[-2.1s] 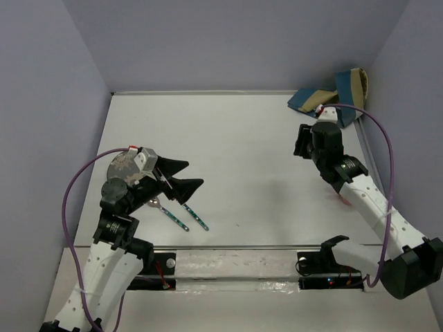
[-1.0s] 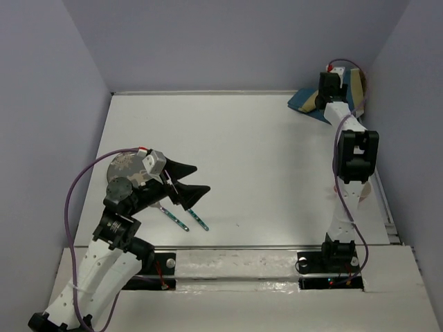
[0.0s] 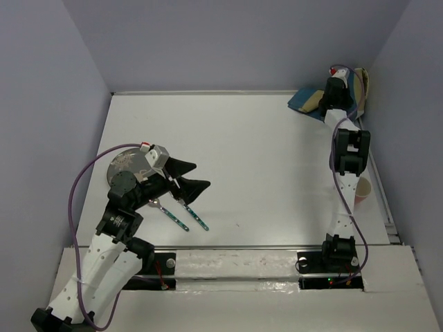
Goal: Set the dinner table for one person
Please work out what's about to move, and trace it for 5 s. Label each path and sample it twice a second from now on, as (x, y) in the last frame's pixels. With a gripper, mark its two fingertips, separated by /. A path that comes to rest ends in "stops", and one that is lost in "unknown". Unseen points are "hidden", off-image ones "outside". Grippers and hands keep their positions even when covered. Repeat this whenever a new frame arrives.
blue and tan checked placemat: (334, 99) (309, 83) (267, 116) (260, 150) (261, 156) (264, 160) (267, 166) (265, 166) (241, 170) (237, 170) (236, 171)
robot's left gripper: (197, 165)/(210, 181) (189, 159)/(205, 173) (179, 159)/(197, 163) (204, 173)/(217, 174) (214, 193)/(225, 193) (217, 189)/(230, 188) (219, 182)/(230, 181) (227, 180)/(227, 180) (201, 165)/(201, 165) (196, 173)/(196, 173) (194, 173)/(194, 173)
robot's right gripper: (353, 100)/(353, 100) (293, 42)/(293, 42) (287, 69)/(287, 69) (287, 155)/(287, 155) (289, 165)/(293, 167) (290, 168)/(298, 170) (277, 169)/(284, 168) (265, 189)/(273, 187) (257, 207)/(268, 204) (244, 223)/(254, 218) (248, 222)/(248, 222)

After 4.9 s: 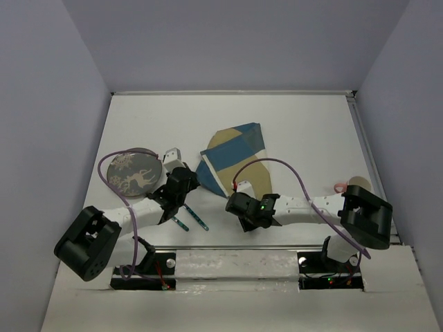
blue and tan checked placemat: (236, 171) (235, 170) (233, 154) (226, 135) (231, 112) (228, 126) (239, 118) (235, 104) (235, 142) (235, 97) (233, 150)
robot's left gripper: (195, 173)/(195, 173) (194, 170)/(194, 170) (179, 135)/(179, 135) (158, 103)/(158, 103) (154, 88)/(154, 88) (167, 119)/(167, 119) (176, 71)/(176, 71) (140, 90)/(140, 90) (167, 95)/(167, 95) (155, 87)/(155, 87) (170, 165)/(170, 165)
robot's right gripper: (246, 224)/(251, 222) (253, 216)/(253, 216) (284, 160)/(284, 160) (312, 111)/(312, 111) (317, 84)/(317, 84) (300, 99)/(300, 99) (294, 64)/(294, 64) (332, 87)/(332, 87) (301, 94)/(301, 94) (306, 95)/(306, 95) (287, 175)/(287, 175)

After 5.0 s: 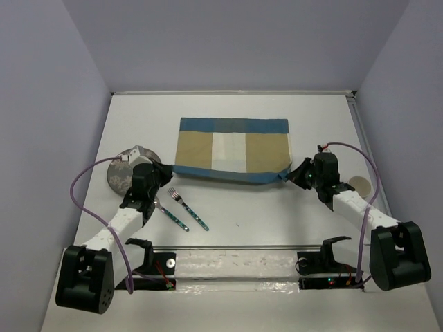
blue and tan checked placemat: (233, 150) (235, 156) (237, 159) stops
robot's left gripper: (170, 165)/(170, 165) (174, 175)/(174, 175) (172, 177)/(182, 172) (166, 155)/(181, 150) (147, 141)/(169, 140) (145, 145)/(168, 144) (145, 146)/(168, 145) (142, 153)/(164, 147) (129, 177)/(143, 162) (125, 204)/(132, 186) (129, 191)/(131, 185)
robot's right gripper: (287, 175)/(287, 175) (290, 180)/(290, 180) (291, 176)/(301, 182) (289, 177)/(291, 178) (291, 184)/(291, 184) (289, 191)/(289, 191) (277, 175)/(278, 176) (209, 186)/(209, 186) (209, 183)/(209, 183) (226, 175)/(228, 175) (228, 176)/(230, 175)

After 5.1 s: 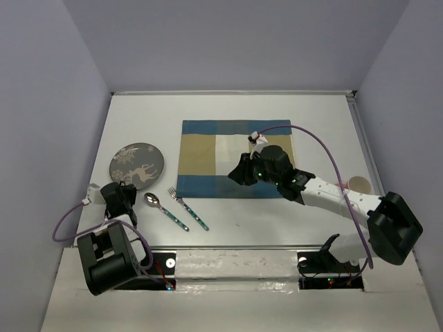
grey reindeer plate: (137, 167) (139, 162) (143, 151) (167, 140) (220, 149) (227, 151) (230, 156) stops
robot's left gripper: (130, 188)/(131, 185) (131, 180)/(131, 179) (127, 166)/(127, 165) (153, 153)/(154, 152) (200, 153)/(200, 153) (207, 155)/(207, 155) (210, 160)/(211, 159) (207, 161)/(214, 150) (200, 152)/(209, 142) (196, 147)/(208, 144) (168, 145)/(189, 155)
robot's right gripper: (228, 176)/(230, 175) (230, 179)/(232, 178) (238, 176)/(241, 176) (256, 169)/(259, 169) (271, 166)/(274, 166) (272, 169)/(275, 169) (271, 170)/(274, 171) (278, 174)/(281, 174) (297, 175)/(301, 176) (329, 170)/(335, 174) (355, 170)/(361, 176)

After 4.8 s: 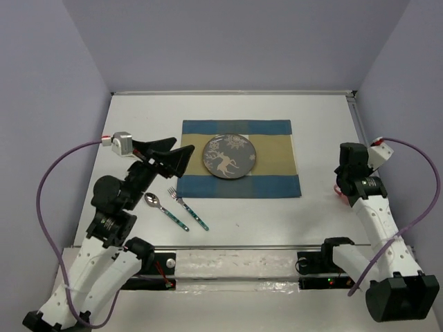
pink mug: (354, 190) (352, 190) (351, 188) (338, 167) (302, 134) (283, 123) stops
robot's left gripper: (176, 138)/(194, 144) (170, 155)/(191, 166) (171, 156)/(192, 169) (172, 156)/(193, 169) (168, 155)/(190, 166) (164, 153)/(187, 163) (164, 153)/(187, 161) (163, 152)/(187, 160) (137, 153)/(163, 153) stops
robot's right gripper: (347, 169)/(353, 174) (353, 169)/(360, 176) (346, 175)/(347, 176) (342, 159)/(342, 159) (286, 117)/(286, 117) (275, 116)/(275, 116) (273, 118)/(273, 118) (267, 114)/(278, 112) (203, 178)/(212, 172) (189, 216)/(195, 211) (189, 210)/(189, 210)

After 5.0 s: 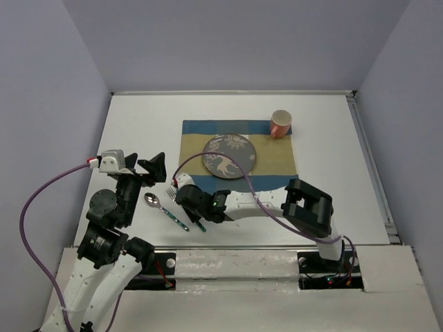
fork with teal handle: (186, 210) (186, 210) (185, 210) (182, 191) (187, 164) (193, 156) stops
robot's left gripper: (137, 153)/(163, 152) (138, 152)/(163, 152) (138, 152)/(164, 152) (133, 153)/(159, 151) (121, 157)/(145, 149) stops
robot's right gripper: (189, 210)/(189, 210) (182, 210)/(187, 206) (187, 213)/(188, 213) (183, 201)/(183, 201) (191, 158)/(191, 158) (197, 158)/(197, 158) (195, 159)/(196, 159) (185, 165)/(191, 164) (161, 224)/(171, 215) (165, 219)/(173, 211) (168, 215)/(175, 208)

